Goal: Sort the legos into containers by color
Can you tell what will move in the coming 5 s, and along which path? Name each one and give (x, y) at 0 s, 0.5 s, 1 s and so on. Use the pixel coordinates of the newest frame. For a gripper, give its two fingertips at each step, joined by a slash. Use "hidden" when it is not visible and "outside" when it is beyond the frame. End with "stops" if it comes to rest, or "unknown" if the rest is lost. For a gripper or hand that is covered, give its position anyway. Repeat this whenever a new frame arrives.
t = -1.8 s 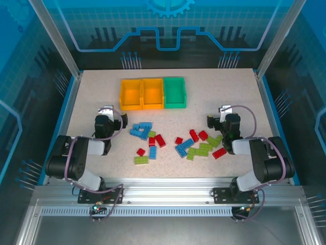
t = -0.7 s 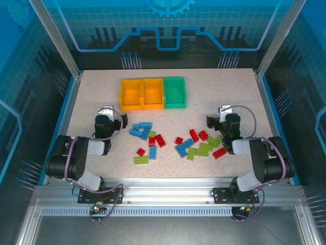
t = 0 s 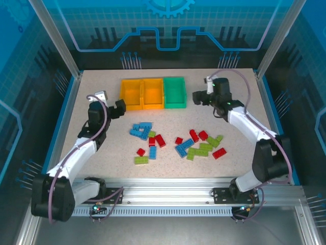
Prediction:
orange bin: (131, 94) (131, 94) (137, 96) (145, 97) (149, 99) stops
orange bin: (153, 93) (153, 93) (159, 95) (167, 97) (171, 98) stops
green bin: (175, 92) (175, 92) (181, 94) (189, 97) (194, 97) stops
robot's left gripper: (102, 105)/(120, 101) (104, 122)/(121, 117) (103, 129)/(120, 123) (114, 133)/(131, 129) (116, 134)/(133, 130) (114, 134)/(131, 130) (114, 133)/(131, 130) (113, 133)/(131, 130) (113, 134)/(130, 130) (113, 134)/(130, 130) (123, 135)/(142, 135)
robot's right gripper: (197, 94)/(212, 92) (183, 101)/(195, 100) (185, 98)/(189, 98) (198, 106)/(201, 106) (199, 104)/(212, 105) (177, 132)/(190, 126) (178, 155)/(188, 148) (176, 153)/(185, 147) (174, 157)/(184, 150) (176, 156)/(181, 153) (189, 118)/(194, 118)

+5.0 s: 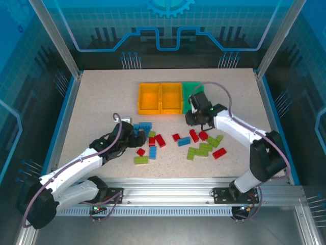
long blue brick: (153, 153) (153, 153) (153, 153) hidden hidden hidden hidden hidden (193, 104) (193, 107) (193, 108)
robot's left gripper: (123, 135)/(141, 135) (134, 143)/(152, 146) (143, 147)/(158, 151) (148, 149)/(159, 151) (152, 151)/(157, 152) (160, 139)/(165, 140) (186, 98)/(191, 99) (192, 92)/(198, 93) (183, 94)/(199, 95) (167, 107)/(183, 105) (155, 120)/(171, 117)
robot's right gripper: (189, 119)/(194, 118) (191, 102)/(196, 102) (188, 104)/(198, 104) (193, 108)/(205, 107) (196, 115)/(208, 114) (198, 131)/(211, 130) (195, 142)/(208, 141) (187, 147)/(203, 144) (180, 149)/(196, 145) (176, 148)/(192, 144) (177, 145)/(189, 141)

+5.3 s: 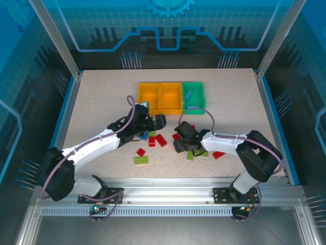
long blue brick: (145, 133) (145, 133) (145, 133) (145, 133) (145, 133) hidden hidden (144, 132) (143, 132) (150, 123) (177, 105)
robot's left gripper: (147, 123)/(163, 119) (129, 129)/(146, 125) (124, 136)/(142, 133) (127, 138)/(144, 136) (134, 142)/(148, 142) (138, 138)/(151, 138) (141, 135)/(149, 135) (138, 141)/(144, 141) (140, 141)/(145, 141) (146, 131)/(151, 131) (178, 105)/(182, 106)
robot's right gripper: (178, 145)/(189, 142) (185, 122)/(196, 120) (184, 103)/(196, 102) (184, 103)/(198, 102) (188, 106)/(203, 105) (193, 104)/(208, 104) (202, 106)/(217, 107) (201, 107)/(217, 108) (202, 107)/(216, 108) (204, 108)/(210, 108) (203, 107)/(205, 107)

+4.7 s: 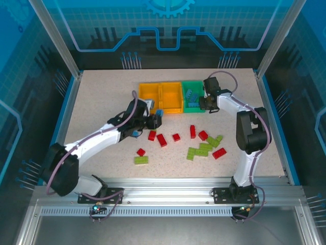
long blue brick: (194, 105) (193, 107) (193, 109) (193, 111) (193, 111) (193, 111) hidden hidden (194, 112) (194, 112) hidden
long blue brick: (158, 115) (190, 99) (190, 102) (191, 105) (191, 106) (191, 106) hidden hidden (190, 106) stops
long red brick: (193, 132) (193, 132) (193, 132) (193, 132) (193, 132) (193, 132) (191, 130) (183, 118) (171, 104) (171, 107) (174, 107)
robot's left gripper: (156, 120)/(160, 120) (186, 103)/(190, 103) (190, 100)/(194, 100) (185, 101)/(194, 101) (176, 101)/(191, 100) (158, 114)/(174, 113) (146, 121)/(162, 119) (140, 127)/(156, 124) (136, 134)/(153, 131) stops
robot's right gripper: (203, 105)/(206, 105) (202, 108)/(204, 108) (202, 110)/(203, 110) (202, 113)/(206, 113) (198, 115)/(209, 114) (188, 127)/(198, 125) (189, 132)/(195, 131) (182, 117)/(186, 117) (170, 102)/(175, 102) (171, 116)/(181, 114) (172, 137)/(180, 134)

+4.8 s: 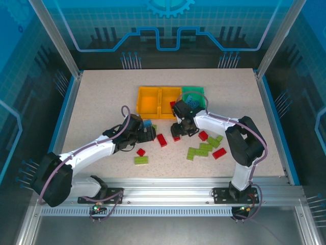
long red brick: (161, 140) (161, 140) (161, 140) (161, 140) (161, 140) (163, 140) (165, 140) hidden hidden hidden (173, 109)
small red brick: (176, 137) hidden hidden (169, 109) (172, 111) (173, 111) (173, 111) hidden hidden hidden (170, 111)
robot's left gripper: (135, 136)/(152, 133) (134, 137)/(151, 134) (134, 138)/(150, 135) (140, 140)/(156, 138) (151, 142)/(168, 140) (159, 141)/(170, 140) (164, 139)/(170, 139) (169, 106)/(174, 105) (169, 104)/(175, 103) (165, 102)/(181, 100) (162, 101)/(178, 98)
robot's right gripper: (175, 133)/(184, 131) (173, 138)/(179, 136) (170, 115)/(175, 113) (168, 103)/(176, 102) (177, 107)/(190, 105) (198, 112)/(212, 111) (202, 117)/(215, 117) (193, 133)/(204, 129) (194, 133)/(205, 130) (196, 138)/(207, 134) (199, 138)/(204, 136)

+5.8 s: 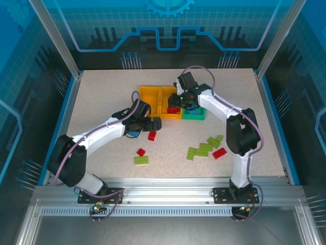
red brick: (152, 136) hidden hidden hidden hidden (174, 103) hidden (175, 102) stops
robot's left gripper: (141, 126)/(157, 124) (144, 137)/(159, 139) (150, 136)/(158, 137) (157, 130)/(161, 131) (169, 99)/(173, 99) (166, 99)/(181, 99) (155, 106)/(171, 106) (143, 120)/(160, 120) (136, 127)/(153, 128) (131, 137)/(149, 137) (131, 146)/(149, 146)
robot's right gripper: (170, 104)/(175, 105) (167, 100)/(177, 101) (179, 106)/(191, 107) (196, 113)/(208, 115) (202, 129)/(216, 131) (212, 139)/(226, 145) (214, 152)/(225, 159) (215, 150)/(225, 157) (219, 153)/(224, 156) (210, 137)/(215, 139) (180, 107)/(185, 107)

